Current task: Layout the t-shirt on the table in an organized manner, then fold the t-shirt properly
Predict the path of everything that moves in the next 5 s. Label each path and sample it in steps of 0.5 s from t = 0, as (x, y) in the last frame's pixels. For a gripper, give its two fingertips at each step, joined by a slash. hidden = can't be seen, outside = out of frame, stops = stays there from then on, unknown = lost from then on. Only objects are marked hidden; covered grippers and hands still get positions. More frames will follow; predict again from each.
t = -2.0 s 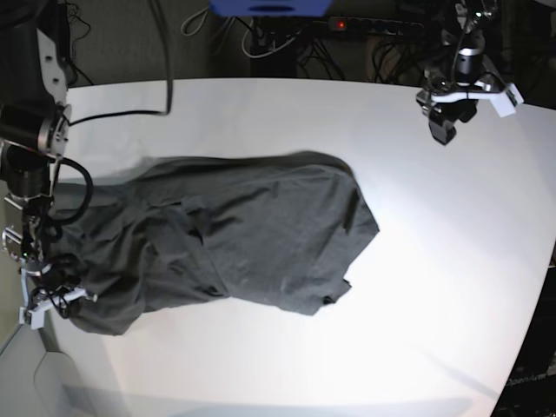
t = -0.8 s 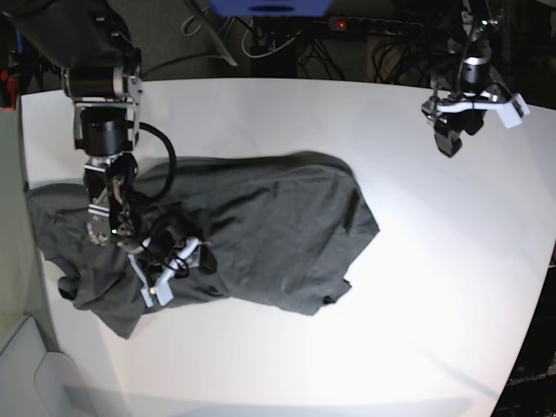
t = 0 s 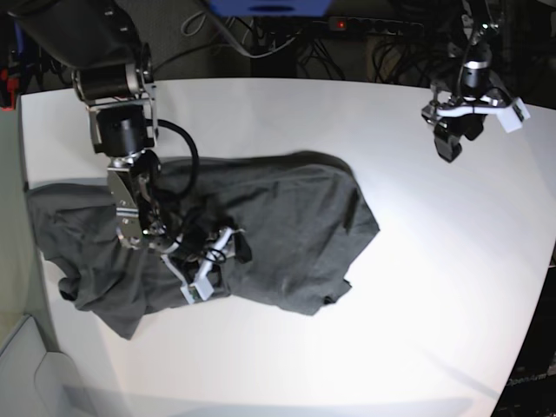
dark grey t-shirt: (206, 235) (204, 231) (202, 228) (202, 228) (204, 227) (216, 222) (227, 218) (235, 215) (236, 215) (236, 215) (248, 200)
robot's left gripper: (467, 142)/(446, 160) (467, 142)/(446, 160) (468, 175)/(446, 193) (358, 218)/(333, 230) (335, 205)/(334, 206) (382, 165)/(382, 166) (387, 134)/(387, 134) (399, 126)/(399, 126) (383, 200)/(382, 200) (393, 170)/(392, 170) (409, 132)/(409, 132)
robot's right gripper: (249, 255)/(226, 263) (245, 262)/(242, 263) (243, 225)/(240, 227) (242, 231)/(239, 233) (240, 234)/(223, 244) (217, 275)/(200, 280) (200, 272)/(198, 272) (157, 292)/(154, 291) (167, 295)/(164, 295) (163, 295)/(160, 295) (166, 284)/(163, 284)

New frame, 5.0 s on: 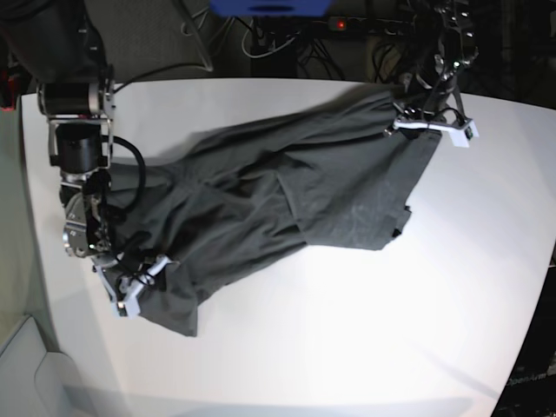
dark grey t-shirt: (248, 200) (248, 200) (244, 198) (240, 197) (237, 196) (235, 196) (234, 195) (233, 195) (240, 193) (250, 190) (251, 188)
robot's left gripper: (409, 132)/(409, 132) (408, 132)/(408, 133) (408, 132)/(408, 132) (408, 131)/(408, 131) (408, 128)/(407, 128) (408, 126)/(408, 126) (414, 144)/(413, 144) (365, 204)/(365, 204) (393, 190)/(393, 190) (430, 160)/(430, 161) (430, 151)/(430, 151)
robot's right gripper: (166, 284)/(163, 284) (247, 256)/(244, 258) (258, 250)/(256, 251) (196, 281)/(193, 281) (186, 312)/(183, 312) (240, 260)/(237, 260) (261, 246)/(258, 246) (260, 245)/(257, 246) (249, 250)/(246, 251) (200, 265)/(197, 266) (261, 269)/(258, 270)

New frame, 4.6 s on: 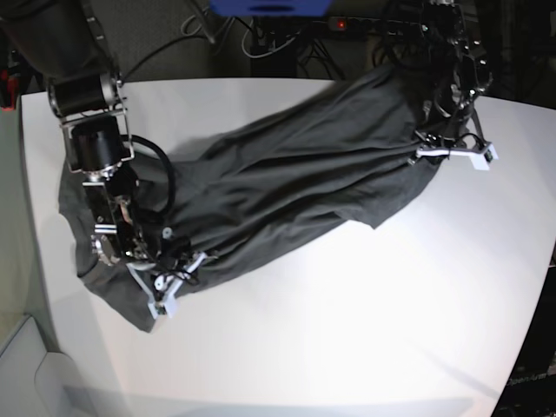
dark grey t-shirt: (252, 189) (251, 188) (250, 188) (252, 196) (252, 198) (252, 198) (252, 198) (252, 198) (256, 201) (274, 208) (280, 208)
robot's left gripper: (432, 154)/(432, 154) (428, 152)/(427, 152) (422, 158)/(421, 158) (422, 158)/(422, 158) (426, 193)/(426, 194) (381, 252)/(381, 252) (431, 244)/(431, 244) (356, 262)/(356, 263) (382, 253)/(381, 253) (427, 252)/(427, 252) (464, 272)/(464, 272)
robot's right gripper: (198, 270)/(195, 270) (264, 261)/(261, 262) (275, 258)/(272, 258) (215, 297)/(212, 297) (262, 309)/(259, 310) (197, 293)/(194, 294) (173, 279)/(170, 279) (177, 280)/(173, 280) (147, 286)/(144, 287) (142, 268)/(139, 268) (130, 240)/(127, 241)

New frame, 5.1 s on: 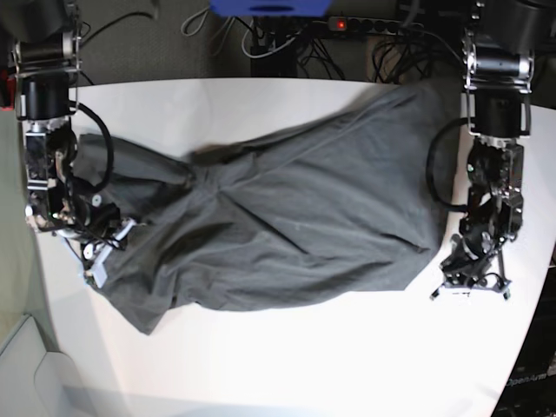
dark grey t-shirt: (280, 208) (287, 216) (293, 223) (299, 228) (299, 228) (299, 229) (297, 228) (292, 222) (284, 211) (278, 201) (275, 197)
robot's left gripper: (453, 288)/(453, 288) (346, 256)/(346, 256) (409, 272)/(409, 272) (420, 271)/(419, 272) (420, 271)/(420, 272) (420, 272)/(420, 272) (420, 272)/(420, 272) (420, 277)/(420, 277) (419, 297)/(418, 297) (417, 305)/(417, 305) (416, 291)/(415, 291)
robot's right gripper: (128, 240)/(125, 240) (136, 258)/(132, 258) (117, 235)/(114, 235) (149, 211)/(146, 212) (183, 214)/(157, 225) (180, 208)/(156, 217) (189, 203)/(187, 204) (166, 148)/(164, 148) (172, 98)/(171, 99) (160, 78)/(159, 79) (141, 79)/(139, 79)

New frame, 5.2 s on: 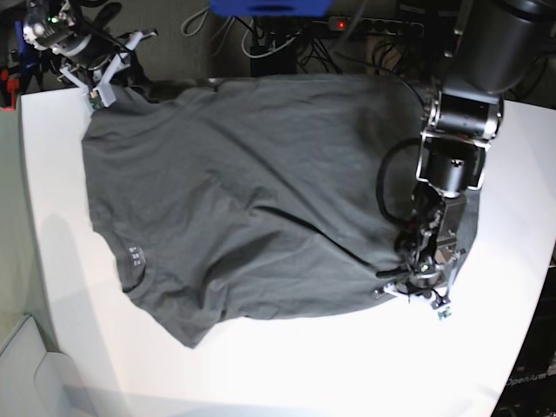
dark grey t-shirt: (275, 196) (273, 194) (272, 194) (272, 194) (269, 193) (261, 190) (252, 187) (247, 188) (253, 199) (259, 210) (261, 212)
robot's left gripper: (415, 292)/(415, 293) (415, 300)/(415, 300) (454, 279)/(454, 279) (436, 232)/(435, 232) (425, 224)/(424, 225) (456, 233)/(455, 233) (420, 193)/(418, 194) (406, 221)/(399, 225) (453, 238)/(447, 241) (433, 250)/(426, 254) (464, 183)/(448, 196)
robot's right gripper: (145, 78)/(137, 82) (113, 97)/(88, 104) (118, 195)/(92, 206) (203, 233)/(182, 245) (177, 219)/(176, 220) (145, 205)/(144, 205) (125, 203)/(122, 204) (139, 211)/(130, 214) (165, 256)/(155, 259) (135, 254)/(124, 258) (124, 205)/(90, 218)

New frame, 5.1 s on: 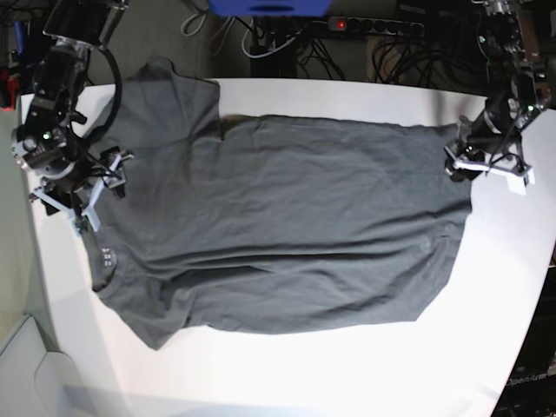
robot's left gripper: (468, 168)/(452, 180) (494, 123)/(472, 139) (480, 131)/(455, 143) (471, 144)/(471, 145) (473, 146)/(472, 146) (472, 146)/(472, 146) (473, 145)/(472, 146) (472, 144)/(472, 145) (503, 152)/(503, 153) (498, 153)/(497, 153) (498, 152)/(497, 153)
robot's right gripper: (123, 195)/(89, 208) (122, 171)/(89, 184) (123, 167)/(89, 181) (97, 137)/(64, 147) (109, 121)/(76, 131) (122, 113)/(89, 122) (137, 122)/(104, 131) (115, 137)/(110, 139) (94, 162)/(89, 164) (106, 138)/(100, 140) (122, 129)/(97, 137)

